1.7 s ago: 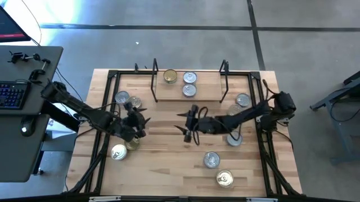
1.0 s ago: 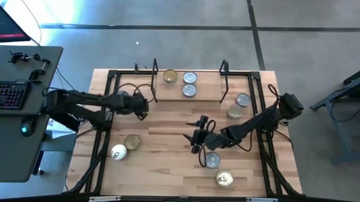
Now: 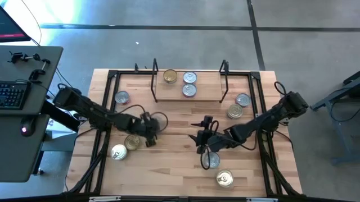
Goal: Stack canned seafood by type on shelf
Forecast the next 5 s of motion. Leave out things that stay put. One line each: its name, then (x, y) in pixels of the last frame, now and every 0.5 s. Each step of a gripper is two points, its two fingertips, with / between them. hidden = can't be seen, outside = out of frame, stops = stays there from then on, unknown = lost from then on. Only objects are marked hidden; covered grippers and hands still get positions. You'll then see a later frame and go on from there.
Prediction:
silver pull-tab can: hidden hidden (169, 131) (171, 130) (173, 129) (174, 128) (175, 126) (175, 125) (177, 124) (179, 125) hidden
robot's left gripper: (158, 131)/(158, 131) (171, 133)/(171, 133) (171, 133)/(171, 133) (165, 134)/(165, 134) (168, 134)/(166, 139) (172, 135)/(172, 135) (174, 133)/(174, 133) (176, 130)/(176, 130) (177, 129)/(177, 129) (169, 121)/(169, 122) (168, 120)/(168, 121)
robot's right gripper: (189, 135)/(191, 125) (181, 140)/(181, 131) (172, 139)/(171, 130) (175, 134)/(175, 125) (179, 142)/(180, 132) (180, 142)/(181, 132) (179, 137)/(178, 128) (179, 135)/(177, 126) (178, 132)/(176, 125) (185, 127)/(186, 121) (200, 97)/(201, 91)

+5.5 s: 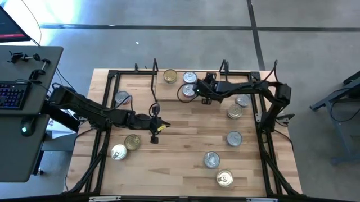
robot's right gripper: (205, 89)/(206, 83) (204, 90)/(205, 82) (206, 86)/(209, 77) (190, 105)/(194, 96) (212, 140)/(217, 132) (217, 143)/(223, 134) (219, 140)/(225, 131) (218, 139)/(224, 129) (221, 147)/(225, 137) (234, 151)/(238, 141) (236, 138)/(241, 132)

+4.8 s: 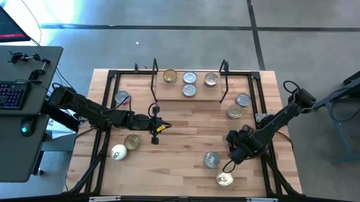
blue-grey can: hidden hidden hidden (234, 130) (234, 130) (228, 132) (221, 133) (216, 134) (213, 136) stops
robot's left gripper: (172, 125)/(171, 126) (171, 126)/(171, 127) (164, 126)/(164, 126) (155, 126)/(155, 126) (155, 127)/(155, 127) (155, 127)/(155, 127) (156, 126)/(156, 126) (157, 126)/(157, 126) (143, 120)/(143, 120) (133, 114)/(133, 114) (125, 143)/(126, 145)
robot's right gripper: (232, 145)/(237, 137) (237, 126)/(242, 123) (234, 113)/(237, 110) (236, 109)/(240, 106) (217, 124)/(220, 120) (210, 140)/(211, 135) (232, 131)/(236, 128) (204, 137)/(205, 133) (191, 131)/(194, 127) (186, 135)/(188, 130) (185, 134)/(187, 129)

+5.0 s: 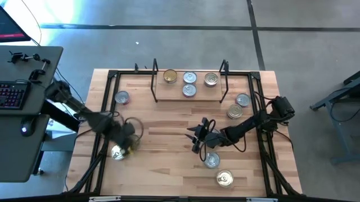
silver pull-tab can: (119, 152) hidden hidden (133, 127) hidden hidden (139, 118) (149, 120) (169, 122) (172, 125) (175, 124)
gold can: (132, 142) (132, 142) (144, 133) (147, 130) (147, 130) (147, 130) (147, 130) (150, 132) (154, 136) stops
robot's left gripper: (127, 141)/(127, 143) (119, 151)/(119, 151) (131, 135)/(131, 135) (132, 121)/(132, 121) (138, 115)/(138, 115) (140, 112)/(140, 112) (130, 122)/(131, 123) (156, 120)/(156, 120) (174, 127)/(174, 127) (171, 129)/(170, 132) (173, 130)/(173, 131)
robot's right gripper: (185, 134)/(187, 129) (185, 134)/(187, 129) (184, 136)/(185, 131) (202, 133)/(204, 128) (205, 126)/(207, 121) (200, 130)/(203, 126) (200, 130)/(202, 125) (197, 130)/(199, 125) (195, 131)/(197, 126) (192, 133)/(195, 128) (186, 145)/(186, 138)

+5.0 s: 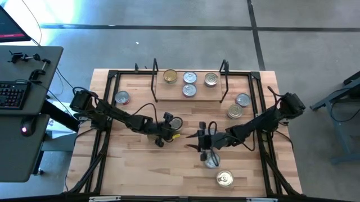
silver pull-tab can: (175, 123) (179, 129) (180, 131) (182, 131) (195, 117) (204, 99) (209, 93) stops
robot's left gripper: (174, 131)/(173, 131) (178, 132)/(178, 132) (180, 131)/(180, 131) (179, 131)/(179, 131) (168, 126)/(168, 126) (156, 121)/(156, 121) (156, 122)/(156, 122) (156, 124)/(156, 124) (157, 130)/(157, 130) (156, 141)/(155, 145) (157, 140)/(156, 143)
robot's right gripper: (187, 145)/(187, 138) (187, 141)/(186, 131) (183, 139)/(182, 130) (183, 136)/(183, 130) (204, 118)/(205, 112) (206, 103)/(206, 97) (208, 100)/(209, 93) (209, 99)/(211, 89) (195, 116)/(200, 106) (182, 140)/(186, 128) (183, 141)/(187, 129)

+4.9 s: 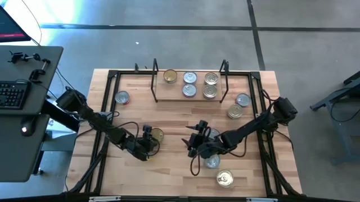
gold can: (156, 135) (161, 134) (172, 125) (172, 100) (170, 92) stops
robot's left gripper: (157, 140)/(156, 144) (160, 141)/(160, 141) (170, 130)/(170, 130) (172, 102)/(172, 102) (170, 95)/(170, 96) (172, 100)/(172, 103) (172, 101)/(172, 101) (173, 98)/(173, 98) (160, 112)/(160, 112) (155, 120)/(155, 120) (147, 116)/(147, 116)
robot's right gripper: (182, 139)/(186, 128) (188, 141)/(193, 130) (190, 140)/(195, 129) (190, 140)/(195, 128) (190, 140)/(195, 128) (190, 140)/(195, 128) (190, 137)/(195, 126) (190, 136)/(195, 125) (212, 126)/(219, 118) (209, 129)/(217, 120) (207, 131)/(214, 122)

